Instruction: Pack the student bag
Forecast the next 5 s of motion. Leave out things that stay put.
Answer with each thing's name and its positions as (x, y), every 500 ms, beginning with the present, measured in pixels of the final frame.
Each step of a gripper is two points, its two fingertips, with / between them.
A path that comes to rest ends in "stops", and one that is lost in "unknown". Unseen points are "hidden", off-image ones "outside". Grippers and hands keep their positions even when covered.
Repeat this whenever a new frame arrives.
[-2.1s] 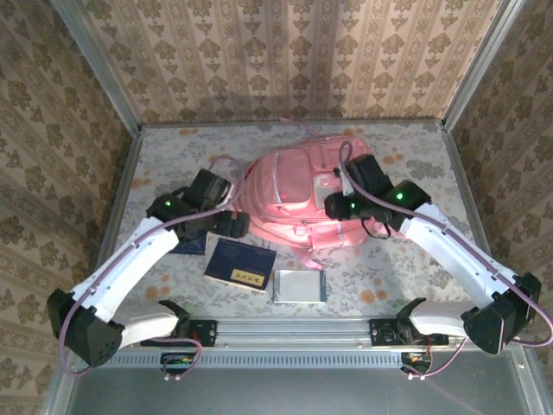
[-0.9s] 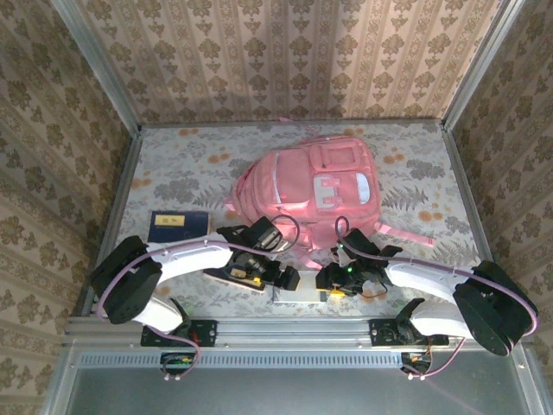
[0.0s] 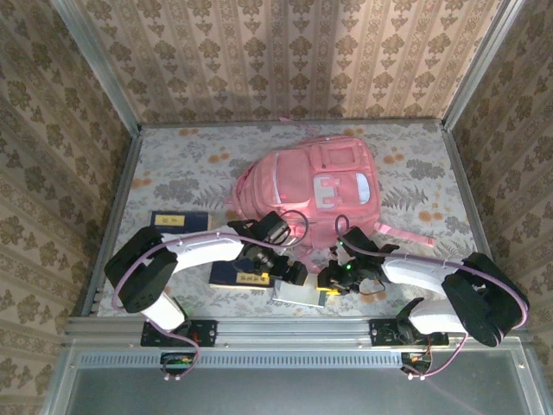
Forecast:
small white notebook: (300, 289) (296, 283) (295, 277) (294, 273) (291, 271) (296, 256) (294, 242) (290, 237) (289, 237) (289, 239) (262, 222)
robot's left gripper: (278, 277)/(302, 284) (274, 276)/(299, 282) (264, 269)/(289, 272) (269, 272)/(293, 276) (269, 272)/(293, 276) (252, 247)/(274, 244) (258, 249)/(273, 245) (267, 237)/(274, 233) (271, 236)/(274, 233) (275, 241)/(277, 240) (256, 228)/(257, 227)
robot's right gripper: (316, 288)/(322, 290) (313, 282)/(317, 284) (316, 271)/(318, 272) (309, 268)/(312, 270) (301, 265)/(305, 267) (309, 248)/(311, 250) (306, 237)/(308, 238) (304, 231)/(305, 233) (303, 232)/(304, 234) (303, 234)/(304, 236) (303, 224)/(311, 228)

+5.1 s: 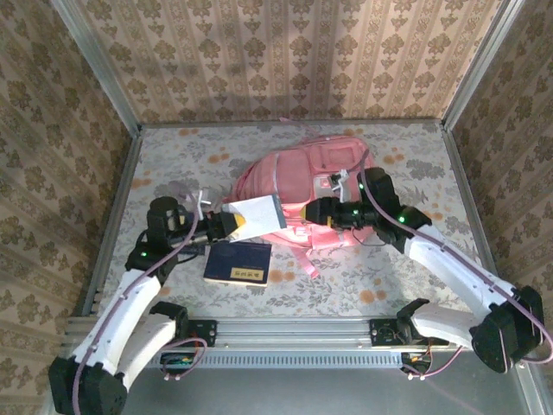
pink backpack: (309, 192) (309, 192) (309, 192) (311, 192) (317, 195) (323, 197) (328, 199) (327, 202) (323, 204) (317, 206) (317, 206)
small white notebook: (255, 217) (222, 224) (212, 230) (212, 230) (220, 228) (228, 225) (239, 221) (266, 211) (282, 205) hidden hidden
robot's left gripper: (242, 222)/(243, 221) (207, 231)/(210, 230) (203, 234)/(207, 233) (204, 234)/(207, 233) (204, 234)/(208, 233) (211, 233)/(214, 232) (224, 223)/(227, 222) (249, 211)/(251, 209) (275, 204)/(277, 203) (297, 211)/(298, 209) (325, 212)/(335, 205)
robot's right gripper: (301, 214)/(311, 218) (284, 190)/(294, 192) (269, 182)/(278, 183) (268, 181)/(275, 182) (275, 189)/(276, 189) (310, 200)/(311, 200) (318, 174)/(319, 174) (319, 165)/(320, 165) (314, 164)/(314, 165) (315, 162)/(315, 163) (317, 160)/(317, 160)

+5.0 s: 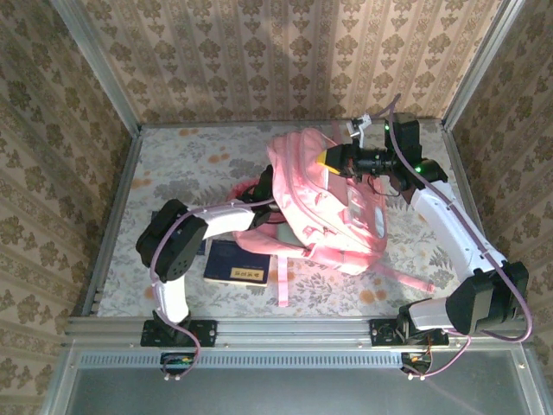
pink backpack: (317, 206) (318, 206) (318, 207) (324, 209) (334, 217) stops
navy book with yellow label: (238, 264) (238, 264) (238, 264) (238, 264) (238, 264) (238, 264) (238, 264) (244, 264) (251, 265) stops
robot's left gripper: (325, 212)/(335, 205) (299, 210)/(314, 201) (271, 211)/(287, 201) (235, 223)/(253, 211) (215, 227)/(237, 217) (201, 258)/(226, 244) (201, 263)/(227, 250) (208, 268)/(232, 256) (220, 279)/(244, 273) (221, 253)/(245, 246) (239, 231)/(261, 226)
robot's right gripper: (317, 160)/(317, 160) (323, 160)/(324, 160) (329, 163)/(329, 163) (337, 170)/(338, 170) (326, 192)/(330, 192) (300, 206)/(312, 203) (262, 260)/(275, 252) (262, 260)/(276, 253) (278, 260)/(287, 255) (275, 280)/(275, 279) (273, 287)/(274, 287)

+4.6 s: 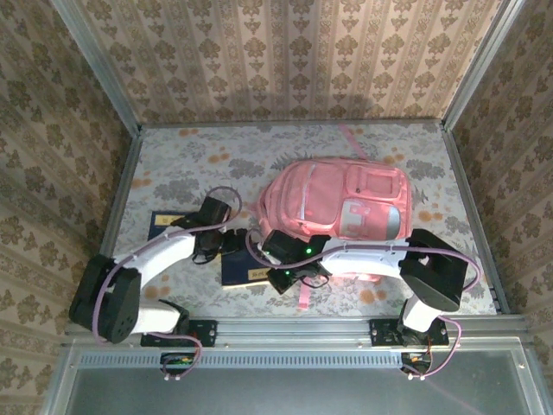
navy book with yellow label: (253, 265) (253, 265) (253, 266) (251, 268) (249, 270) (247, 273) (253, 268) (244, 239) (251, 221) (262, 218) (266, 217)
robot's left gripper: (223, 251)/(247, 244) (239, 233)/(262, 228) (241, 241)/(264, 237) (232, 259)/(255, 254) (232, 258)/(249, 247) (244, 256)/(254, 247) (247, 256)/(248, 255) (231, 220)/(233, 219) (244, 203)/(245, 203) (255, 203)/(255, 203) (257, 201)/(258, 201)
robot's right gripper: (274, 281)/(274, 280) (273, 289)/(274, 288) (276, 284)/(276, 283) (278, 272)/(279, 271) (276, 271)/(279, 270) (274, 269)/(277, 268) (267, 256)/(271, 255) (265, 220)/(280, 216) (270, 207)/(288, 202) (272, 207)/(277, 206) (280, 209)/(280, 209)

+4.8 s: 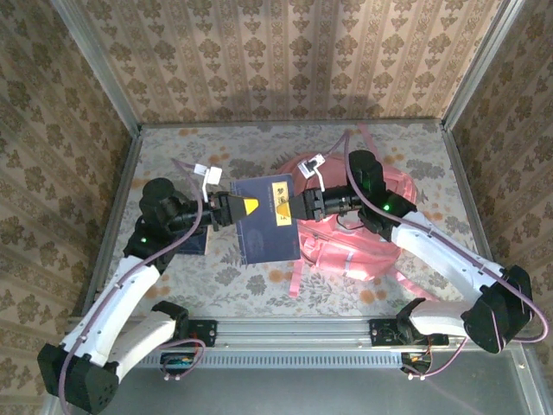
navy book with yellow label: (266, 219) (267, 213) (267, 208) (269, 207) (271, 207) (278, 194) (285, 181) (292, 168) (284, 169) (260, 172) (228, 193)
robot's left gripper: (256, 201)/(256, 202) (257, 194)/(259, 197) (265, 201)/(265, 202) (268, 201)/(268, 202) (268, 197)/(268, 198) (251, 192)/(256, 189) (261, 189)/(265, 182) (272, 181)/(273, 178) (278, 179)/(278, 178) (241, 177)/(242, 176) (217, 199)/(219, 199)
robot's right gripper: (279, 210)/(279, 210) (281, 202)/(281, 202) (285, 193)/(295, 195) (280, 196)/(283, 197) (282, 202)/(282, 202) (300, 180)/(301, 181) (304, 165)/(305, 166) (302, 169)/(302, 170) (306, 173)/(306, 174) (304, 179)/(313, 185) (308, 180)/(315, 184)

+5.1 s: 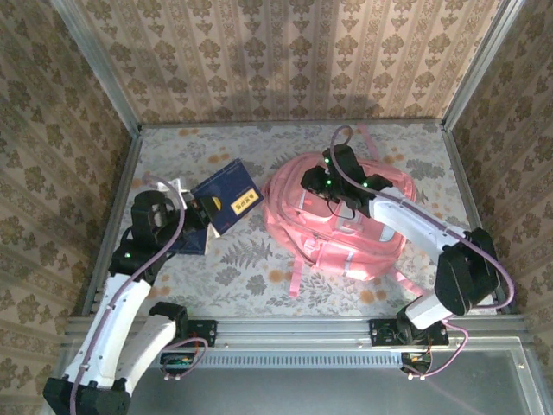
pink backpack: (340, 216) (339, 216) (335, 219) (320, 219) (318, 217) (317, 215) (316, 215) (317, 215) (316, 216) (314, 216) (343, 211)
navy book with yellow label: (226, 197) (223, 199) (218, 200) (242, 203) (254, 206) (265, 209) (290, 208) hidden hidden hidden hidden
robot's left gripper: (215, 201)/(217, 201) (213, 203)/(215, 202) (208, 203)/(210, 202) (224, 204)/(226, 203) (234, 208)/(234, 207) (253, 213)/(253, 211) (275, 207)/(276, 206) (312, 210)/(315, 208) (293, 206)/(306, 198) (220, 209)/(235, 198) (165, 224)/(180, 205)
robot's right gripper: (305, 181)/(312, 185) (300, 186)/(304, 188) (299, 188)/(299, 188) (310, 189)/(310, 189) (314, 179)/(314, 179) (314, 174)/(314, 174) (313, 173)/(313, 173) (312, 172)/(312, 172) (314, 172)/(314, 172) (319, 174)/(320, 174) (323, 174)/(323, 174)

